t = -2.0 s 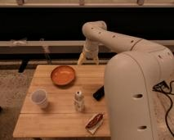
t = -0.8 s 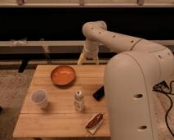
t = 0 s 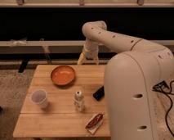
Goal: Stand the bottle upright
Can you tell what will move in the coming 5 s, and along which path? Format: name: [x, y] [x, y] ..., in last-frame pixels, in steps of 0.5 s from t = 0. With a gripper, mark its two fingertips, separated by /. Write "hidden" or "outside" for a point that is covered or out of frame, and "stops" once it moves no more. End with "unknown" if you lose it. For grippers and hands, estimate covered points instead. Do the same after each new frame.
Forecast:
black rectangular bar: [101, 93] [101, 93] [101, 93] [101, 93] [101, 93] [101, 93] [101, 93] [100, 92] [97, 83] [90, 72] [81, 69]
robot's right gripper: [95, 66]/[78, 68] [95, 66]/[78, 68] [100, 73]/[83, 73] [108, 86]/[91, 83] [108, 93]/[91, 88] [108, 96]/[93, 90] [105, 96]/[94, 92] [101, 93]/[99, 93] [97, 86]/[96, 86] [90, 74]/[89, 74] [82, 71]/[81, 71]

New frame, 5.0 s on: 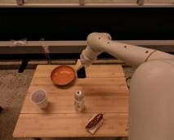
black rectangular bar: [81, 69] [78, 69] [74, 69] [64, 72] [50, 76] [41, 81] [39, 84] [36, 86] [36, 88] [36, 89] [37, 92]
robot's right gripper: [82, 71]/[81, 71] [77, 71]/[76, 71] [77, 71]/[76, 71] [63, 72]/[62, 73] [50, 75]/[49, 76] [41, 82]/[40, 82] [39, 85]/[38, 86] [37, 87]/[35, 88] [35, 89]/[34, 90] [38, 88]/[32, 92] [43, 86]/[28, 96]

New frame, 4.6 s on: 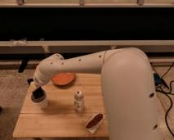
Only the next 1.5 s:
black rectangular bar: [36, 89] [38, 93] [39, 97] [41, 100]
robot's right gripper: [39, 88]/[31, 93] [43, 86]/[27, 97] [44, 86]/[28, 97] [47, 82]/[30, 92]

